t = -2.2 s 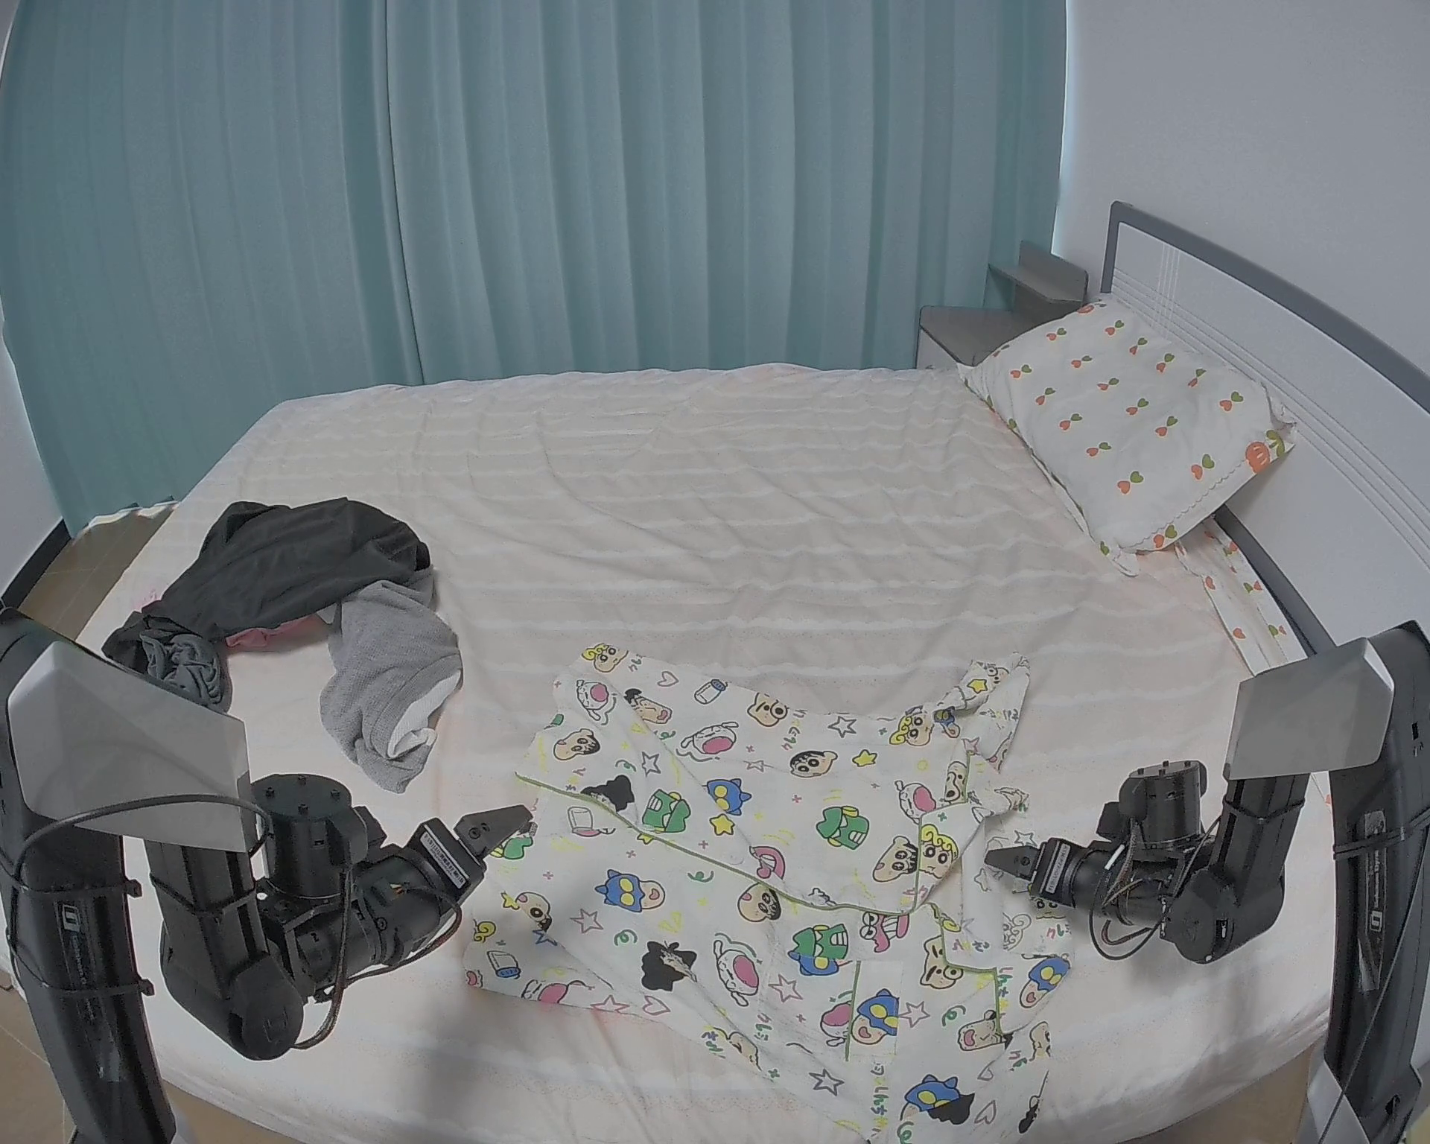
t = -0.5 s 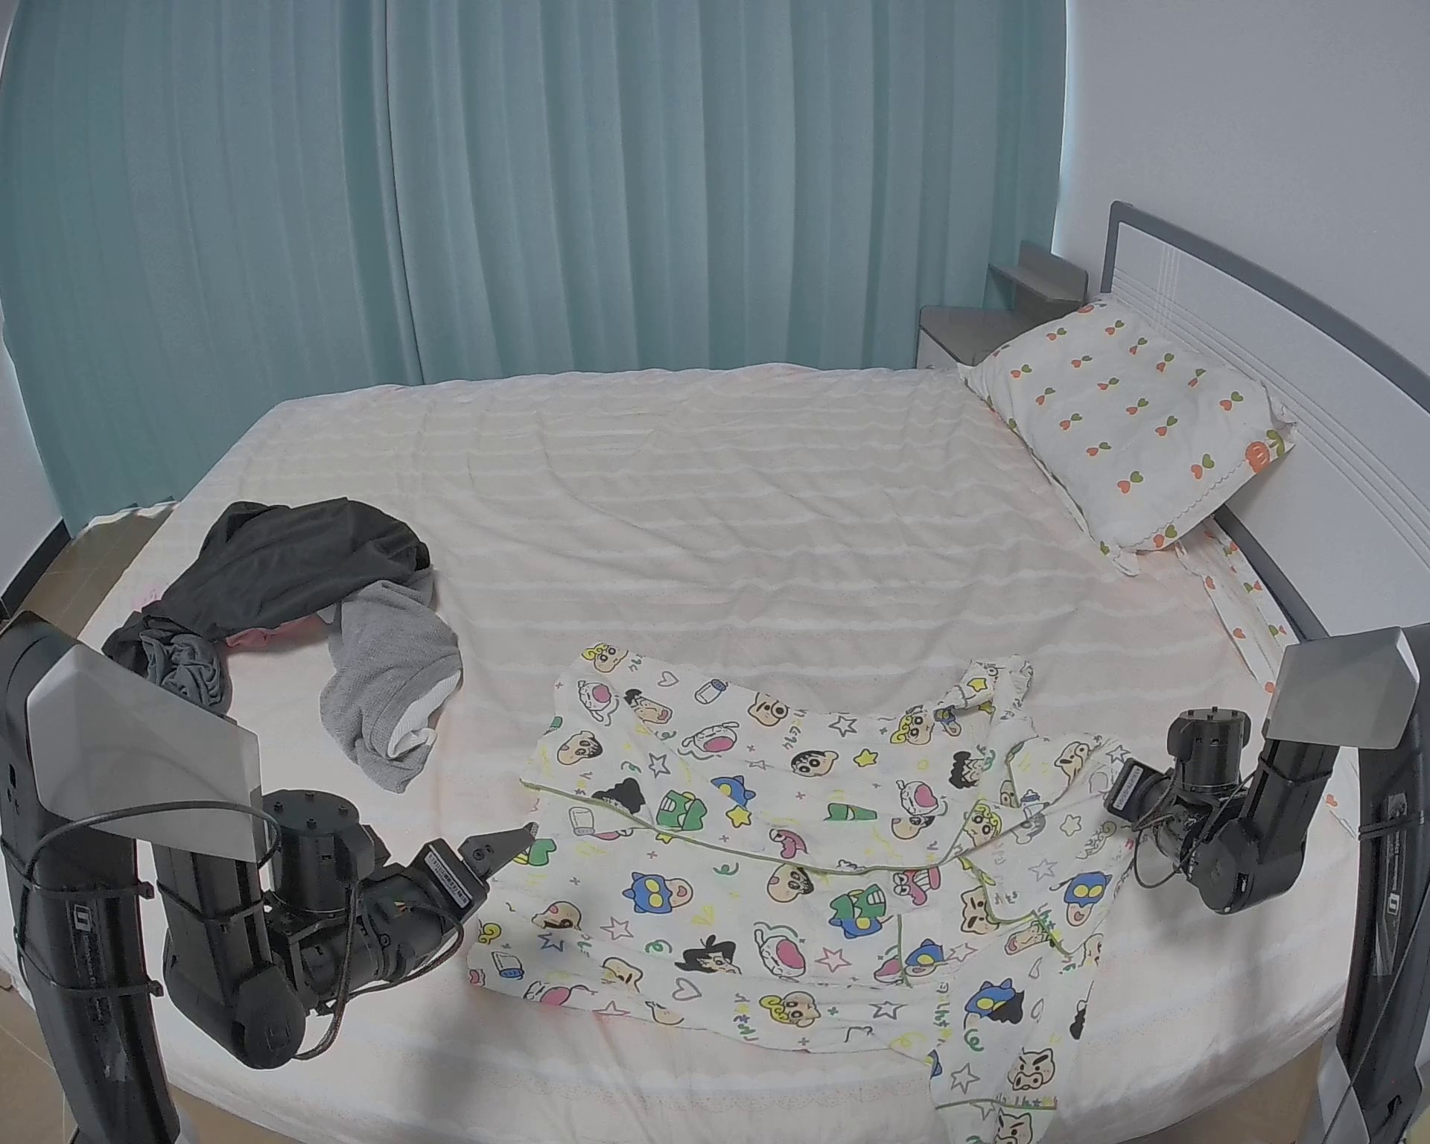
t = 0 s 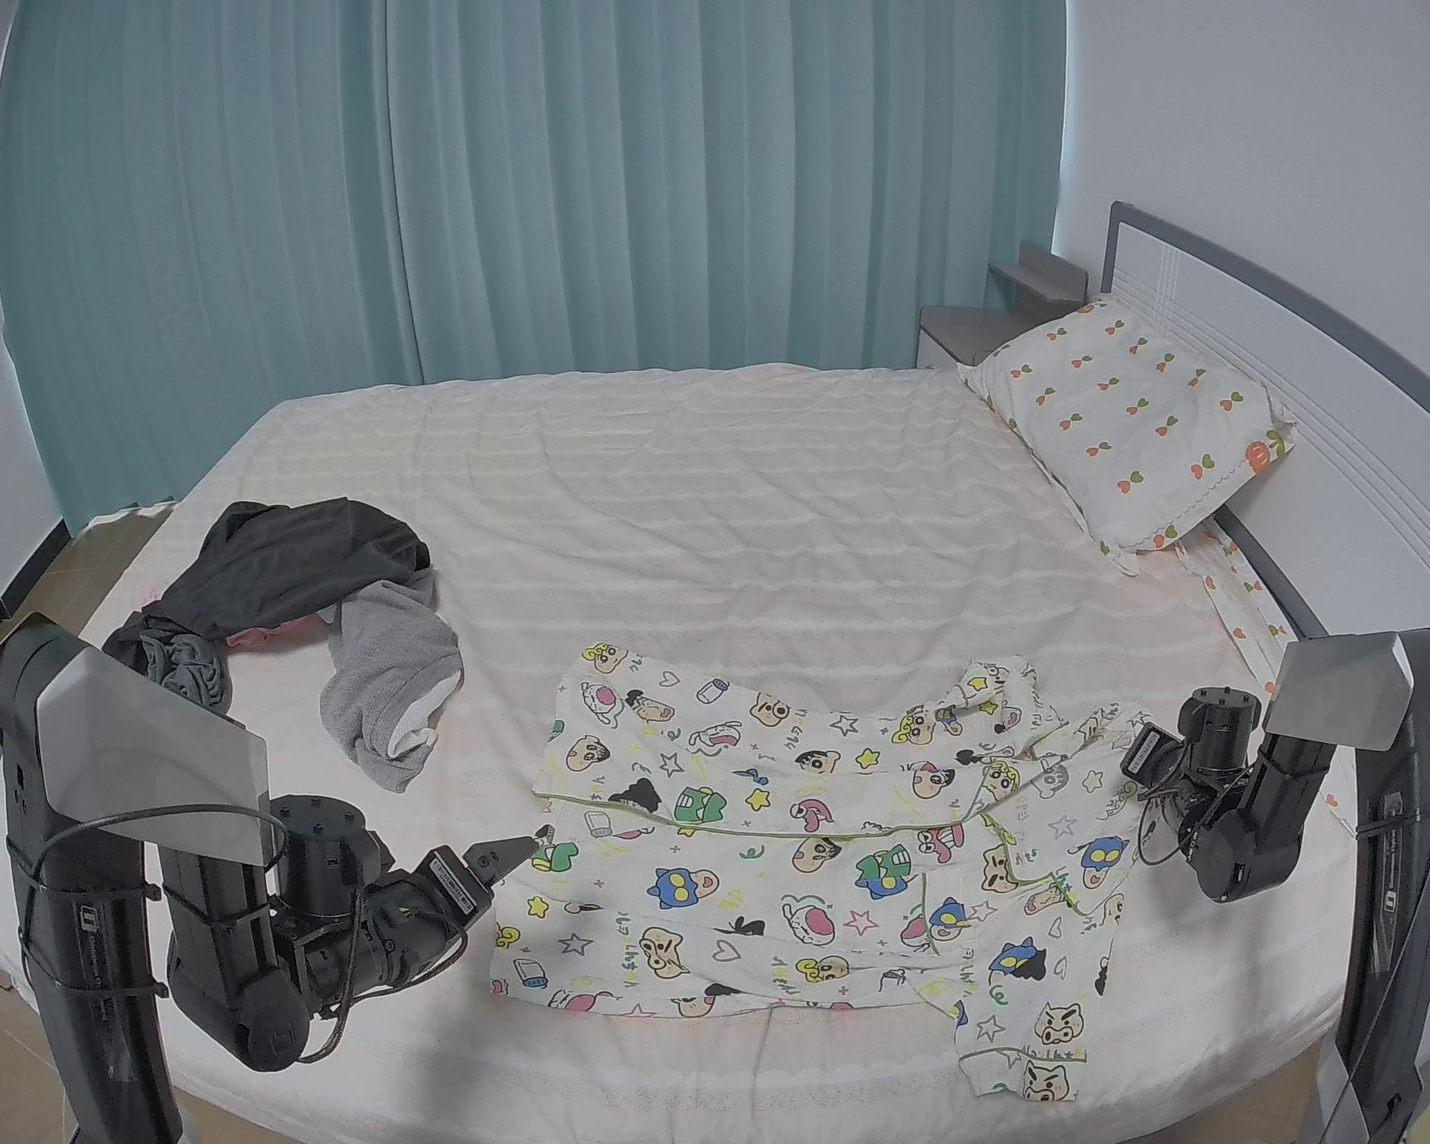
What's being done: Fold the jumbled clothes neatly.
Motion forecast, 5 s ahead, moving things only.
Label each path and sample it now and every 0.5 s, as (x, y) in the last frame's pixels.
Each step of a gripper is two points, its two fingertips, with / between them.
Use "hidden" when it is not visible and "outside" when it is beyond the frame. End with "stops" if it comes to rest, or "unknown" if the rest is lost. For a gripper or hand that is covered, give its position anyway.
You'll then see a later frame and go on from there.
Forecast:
white cartoon-print pajama shirt: (836, 856) (836, 856) (836, 856) (833, 820) (829, 771) stops
robot's left gripper: (474, 909)/(533, 847) (483, 960)/(562, 923) (490, 982)/(569, 944) (487, 978)/(566, 939) (494, 920)/(569, 872) (508, 877)/(594, 845) (499, 874)/(587, 854) (536, 865)/(550, 862) (521, 890)/(525, 889) stops
robot's right gripper: (1160, 741)/(1163, 743) (1131, 733)/(1193, 768) (1064, 749)/(1139, 784) (1022, 782)/(1096, 822) (1027, 778)/(1100, 818) (1025, 768)/(1096, 809) (1026, 768)/(1097, 809) (1026, 769)/(1097, 810) (1029, 833)/(1101, 864) (1025, 909)/(1099, 924) (992, 934)/(1065, 945)

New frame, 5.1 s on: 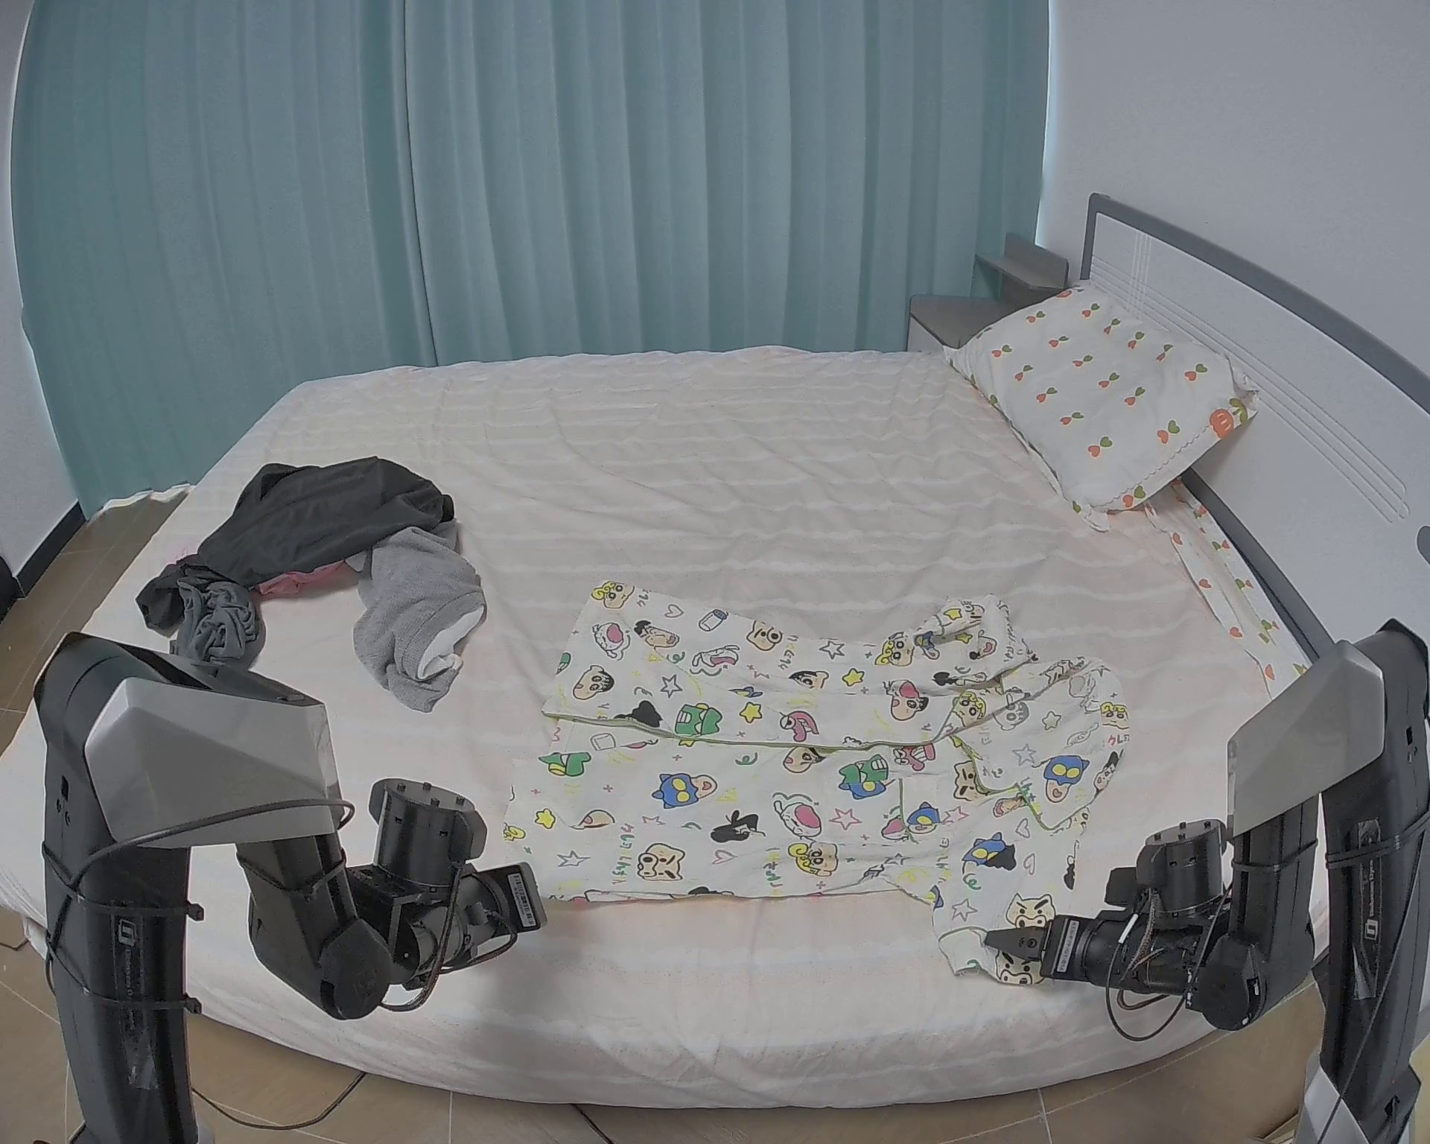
white cartoon-print pajama shirt: (825, 766) (825, 766) (822, 775) (817, 794) (813, 809) (811, 817) (811, 820) (811, 822) (809, 845) (807, 867) (801, 884)
robot's left gripper: (514, 885)/(519, 885) (516, 892)/(521, 892) (509, 913)/(514, 913) (500, 943)/(504, 943) (489, 969)/(493, 969) (478, 999)/(483, 999) (466, 1003)/(493, 1004) (433, 961)/(528, 941) (466, 916)/(545, 866) stops
robot's right gripper: (993, 936)/(1061, 946) (1037, 950)/(1040, 951) (1066, 969)/(1070, 969) (1080, 990)/(1084, 990) (1091, 1006)/(1095, 1005) (1100, 1013)/(1104, 1012) (1086, 1016)/(1124, 1010) (1062, 958)/(1151, 950) (992, 783)/(1080, 796) stops

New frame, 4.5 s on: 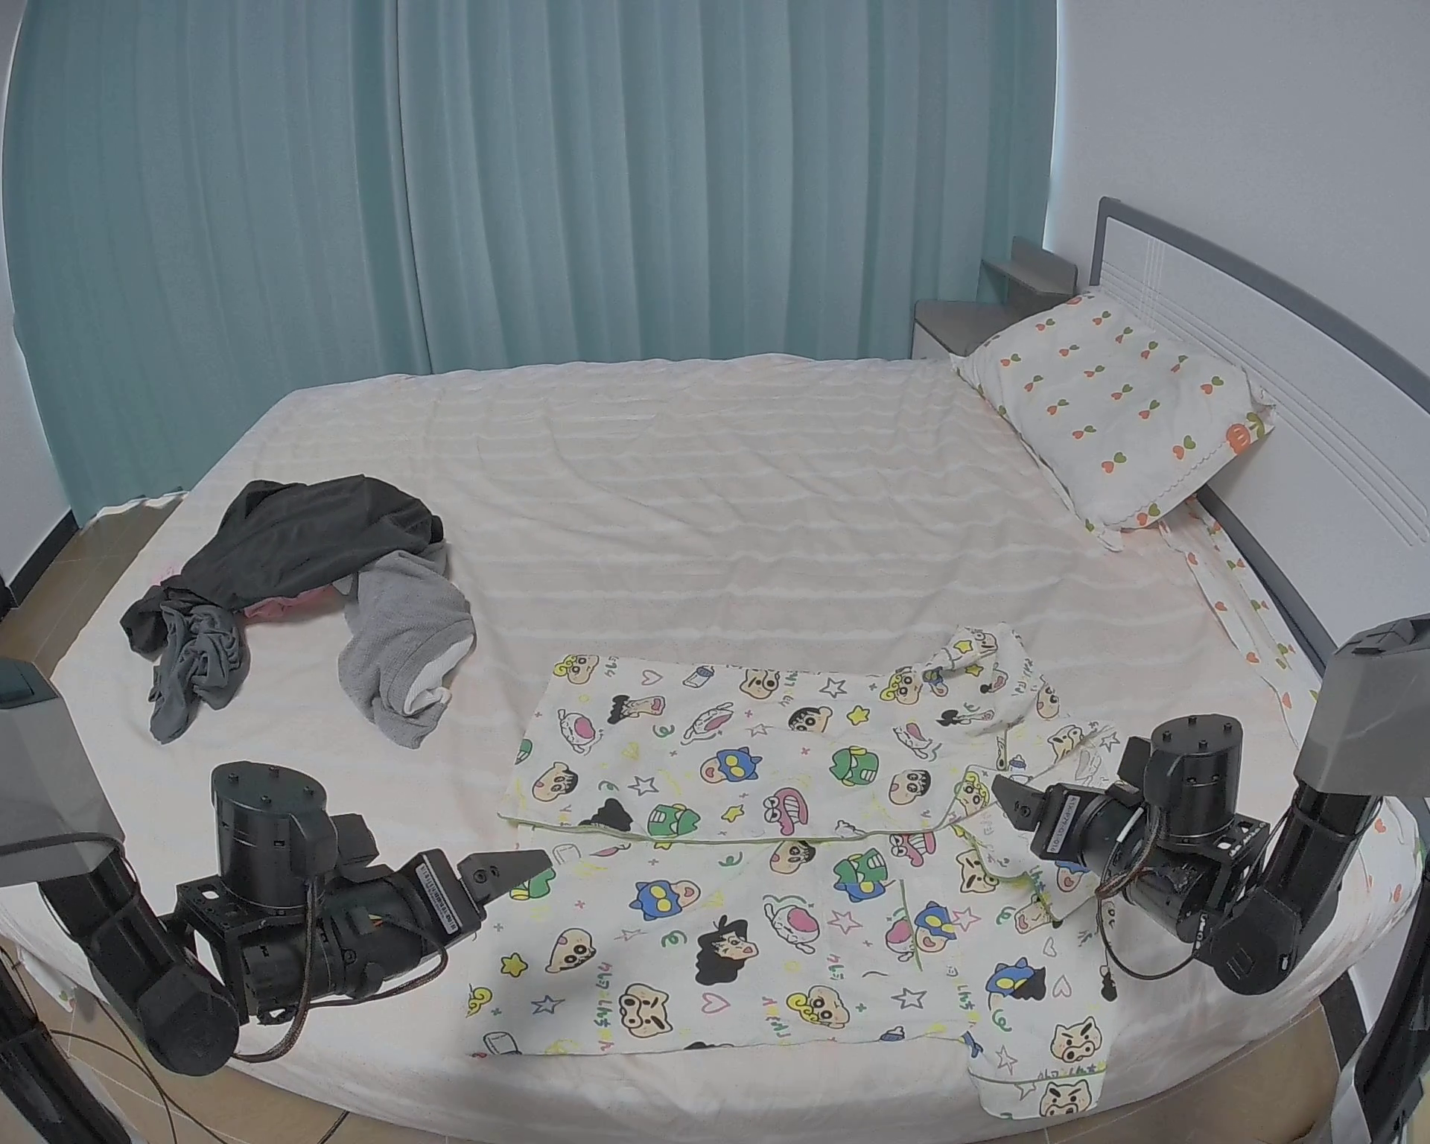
white cartoon-print pajama shirt: (807, 867) (801, 884) (786, 904) (769, 924) (755, 941) stops
robot's right gripper: (1002, 780)/(1092, 795) (1001, 781)/(1091, 796) (1000, 782)/(1090, 797) (999, 776)/(1089, 793) (965, 681)/(1043, 722) (891, 666)/(958, 725) (883, 682)/(948, 735) (874, 673)/(940, 722) (877, 678)/(943, 725) (907, 687)/(910, 689) (882, 656)/(885, 658)

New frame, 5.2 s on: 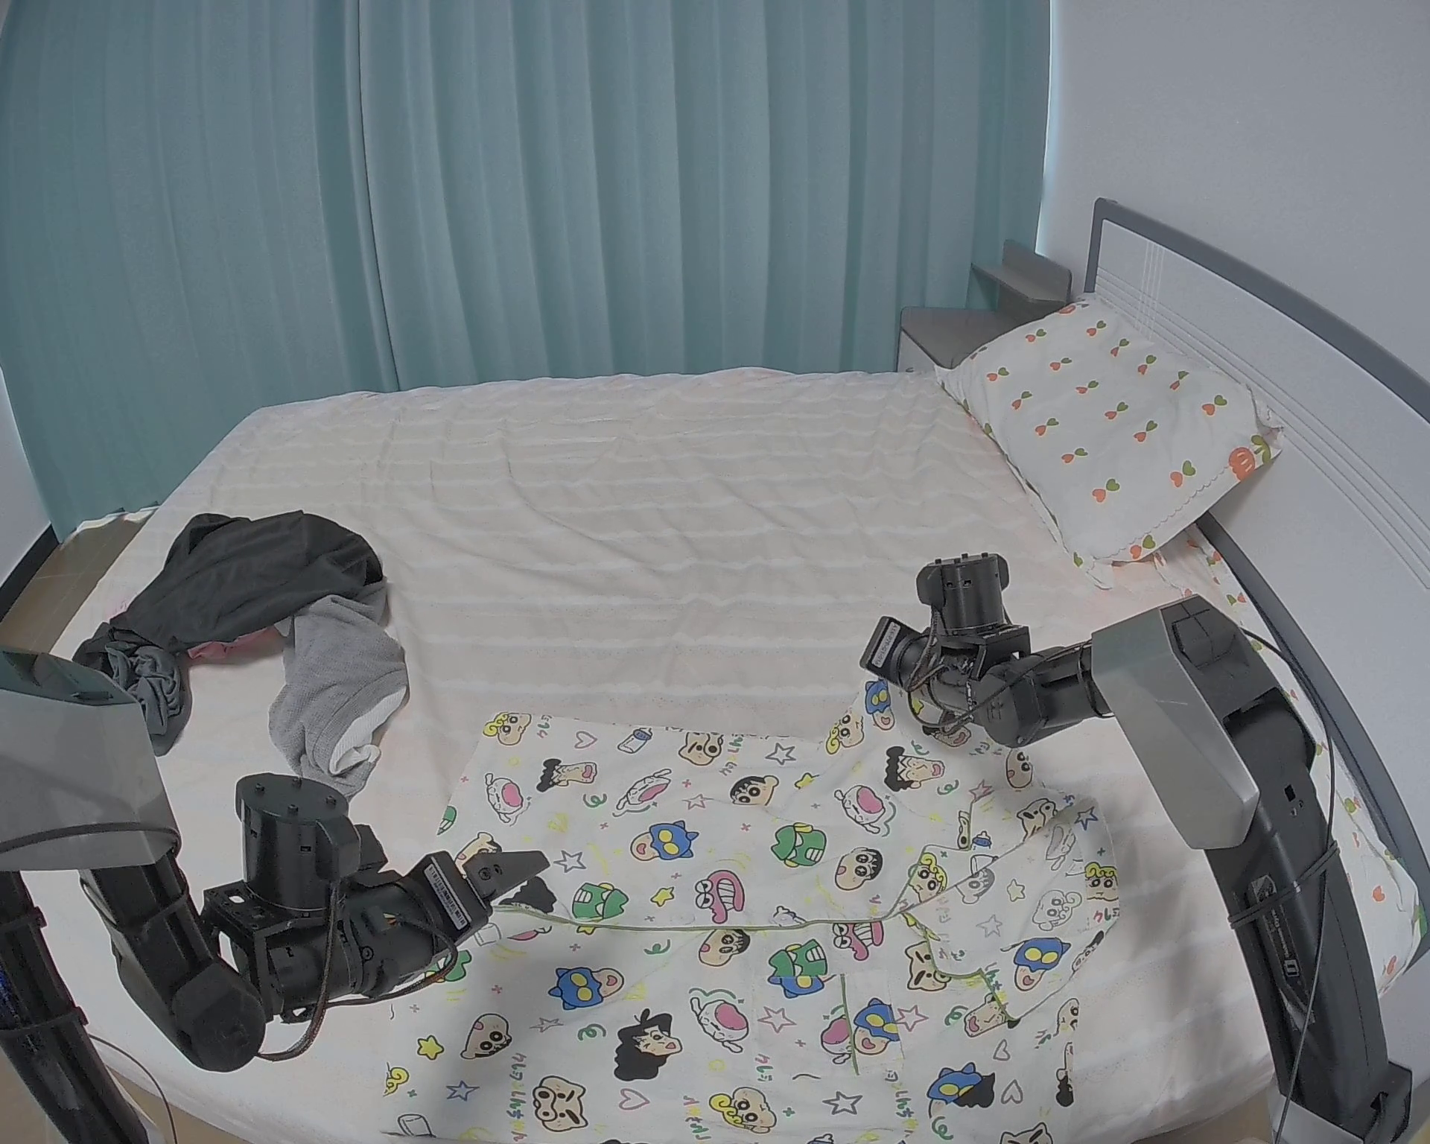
robot's right gripper: (881, 655)/(884, 657) (834, 637)/(904, 673) (923, 627)/(991, 665) (931, 657)/(997, 692) (956, 689)/(962, 691) (968, 686)/(971, 688) (985, 674)/(987, 675) (999, 666)/(1002, 668) (1006, 653)/(1008, 655) (983, 609)/(1042, 656) (997, 587)/(1060, 636)

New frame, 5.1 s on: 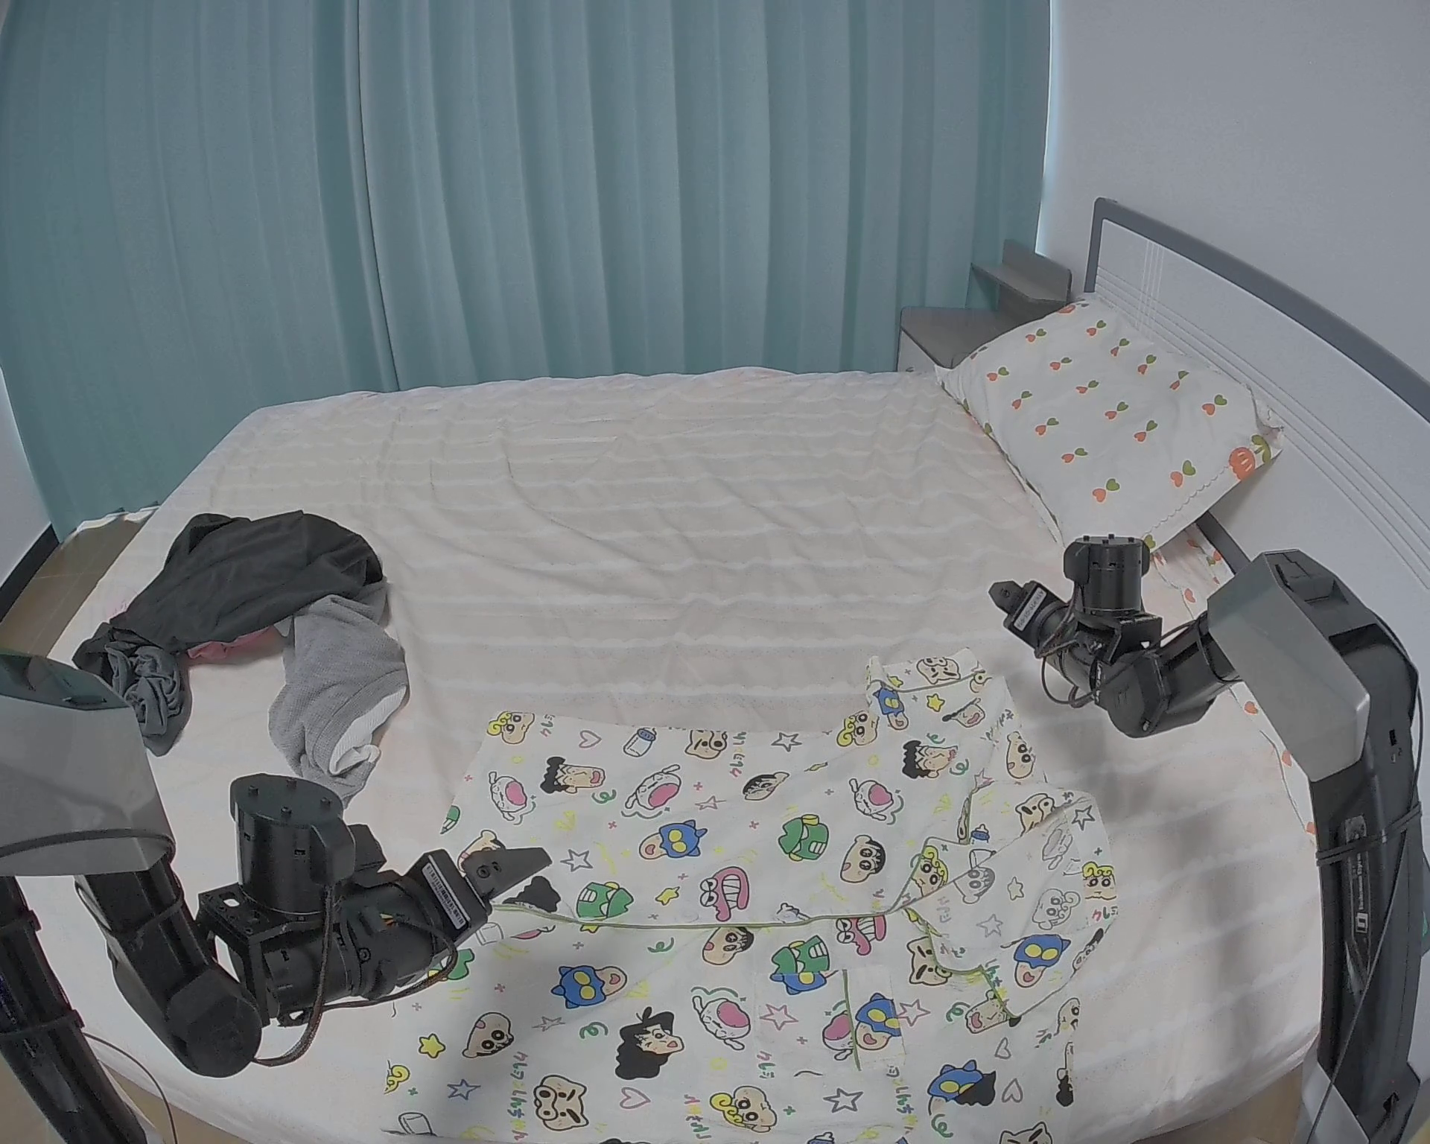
white cartoon-print pajama shirt: (760, 932) (760, 932) (760, 932) (761, 899) (762, 867) (760, 822) (786, 816) (835, 814) (833, 786) stops
robot's left gripper: (474, 920)/(544, 860) (477, 935)/(546, 874) (475, 931)/(537, 870) (477, 963)/(542, 905) (479, 964)/(544, 906) (481, 962)/(546, 905) (479, 963)/(545, 906) (475, 968)/(547, 916) (467, 983)/(545, 934) (468, 997)/(561, 969) (493, 953)/(586, 929)
robot's right gripper: (997, 597)/(1062, 646) (1022, 686)/(1090, 730) (1001, 782)/(1058, 832) (990, 804)/(1048, 852) (988, 808)/(1046, 856) stops

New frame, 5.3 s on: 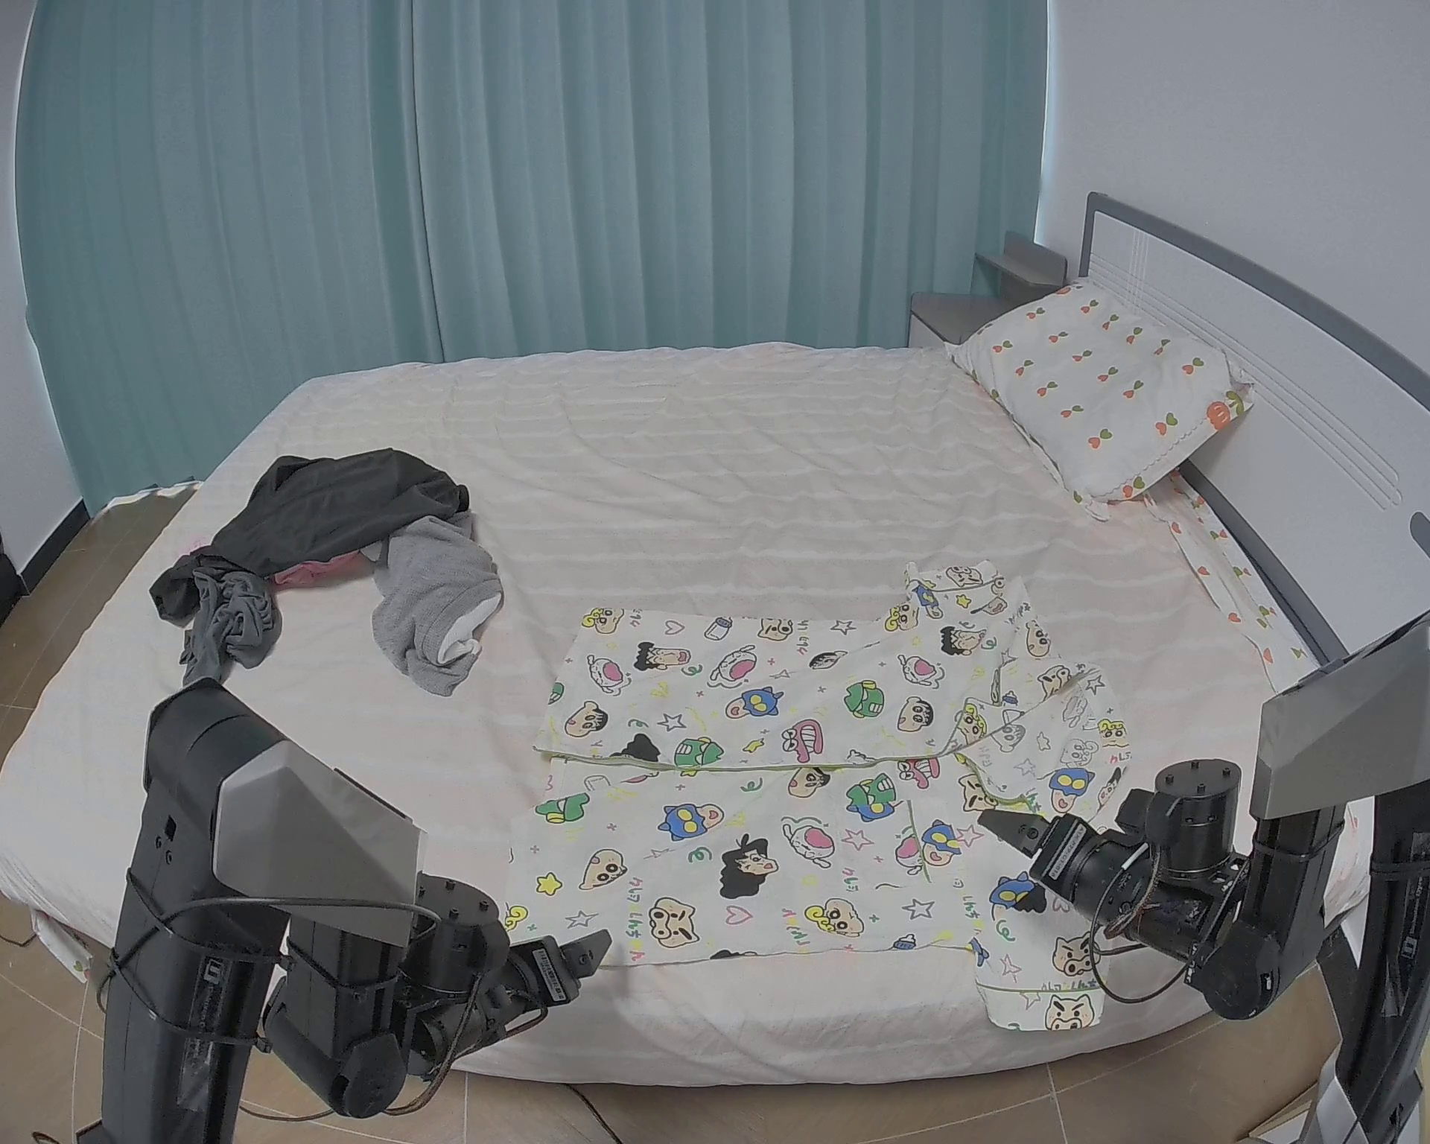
robot's left gripper: (509, 955)/(601, 935) (552, 952)/(557, 951) (536, 964)/(541, 963) (517, 958)/(521, 956) (517, 957)/(521, 956) (518, 957)/(523, 955) (516, 958)/(520, 957) (507, 967)/(511, 966) (505, 969)/(509, 968) (501, 977)/(505, 976) (495, 980)/(499, 979)
robot's right gripper: (986, 816)/(1045, 863) (999, 834)/(1061, 875) (1024, 892)/(1097, 910) (1049, 932)/(1125, 942) (1032, 957)/(1108, 963) (1028, 954)/(1096, 958) (1063, 966)/(1067, 966) (1071, 981)/(1075, 981) (1067, 976)/(1070, 976) (1070, 990)/(1074, 990) (1078, 996)/(1082, 995)

